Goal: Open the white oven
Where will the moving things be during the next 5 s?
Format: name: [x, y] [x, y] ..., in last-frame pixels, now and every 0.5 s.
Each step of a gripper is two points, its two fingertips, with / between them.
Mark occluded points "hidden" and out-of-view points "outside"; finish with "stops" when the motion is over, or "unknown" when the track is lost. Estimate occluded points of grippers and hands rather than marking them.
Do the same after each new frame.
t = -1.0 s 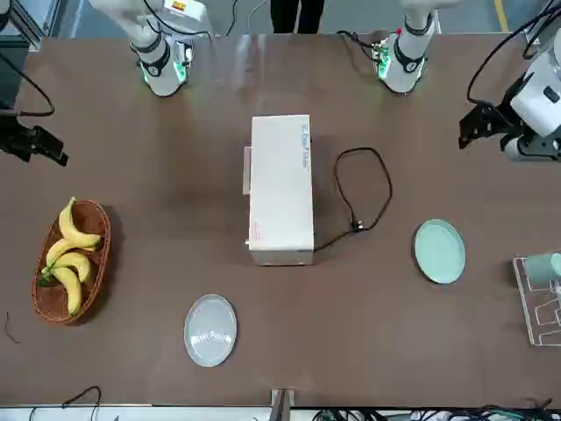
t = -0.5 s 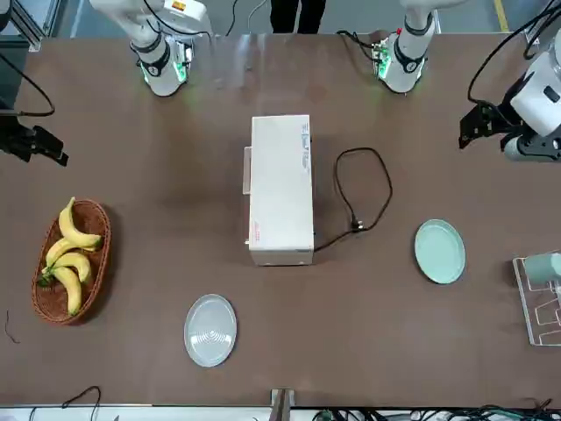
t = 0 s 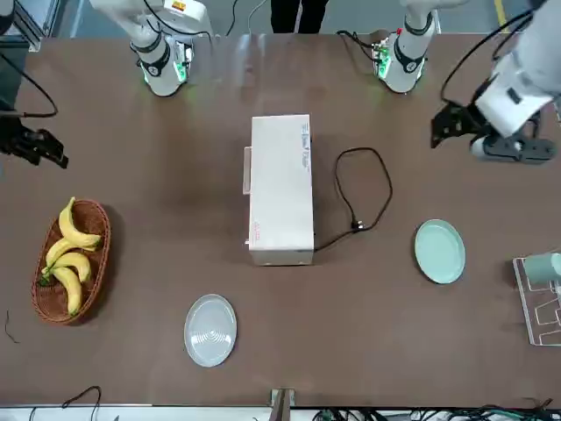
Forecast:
white oven door: [250, 186] [250, 186] [250, 186] [250, 186] [250, 186] [250, 186] [250, 186] [250, 186] [248, 185] [246, 184] [232, 196]
left gripper: [65, 168]/[67, 160] [129, 173]/[131, 166] [193, 178]/[194, 171] [228, 178]/[228, 172] [238, 179]/[238, 173] [241, 182]/[241, 175] [244, 181]/[244, 175] [246, 181]/[246, 176] [243, 182]/[243, 177] [239, 182]/[239, 177] [208, 202]/[208, 196]
right gripper: [433, 147]/[432, 139] [377, 150]/[376, 143] [321, 153]/[319, 146] [292, 157]/[290, 150] [285, 160]/[284, 154] stops

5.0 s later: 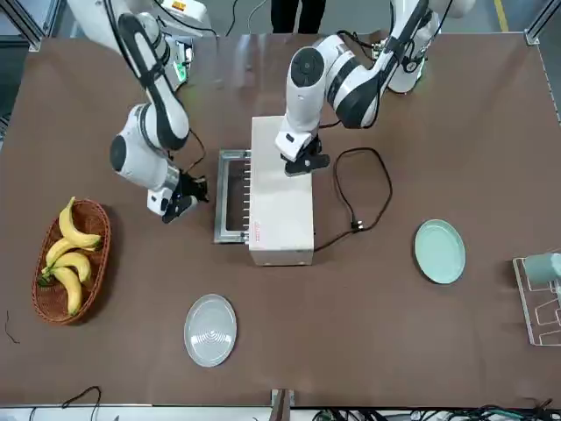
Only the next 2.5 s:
left gripper: [208, 202]/[208, 196] [174, 216]/[174, 210] [112, 213]/[113, 206] [71, 202]/[72, 194] [60, 178]/[62, 170] [58, 167]/[59, 159]
right gripper: [284, 161]/[282, 155] [284, 162]/[282, 156] [325, 170]/[323, 163] [372, 170]/[371, 162] [429, 158]/[427, 150] [467, 140]/[466, 132]

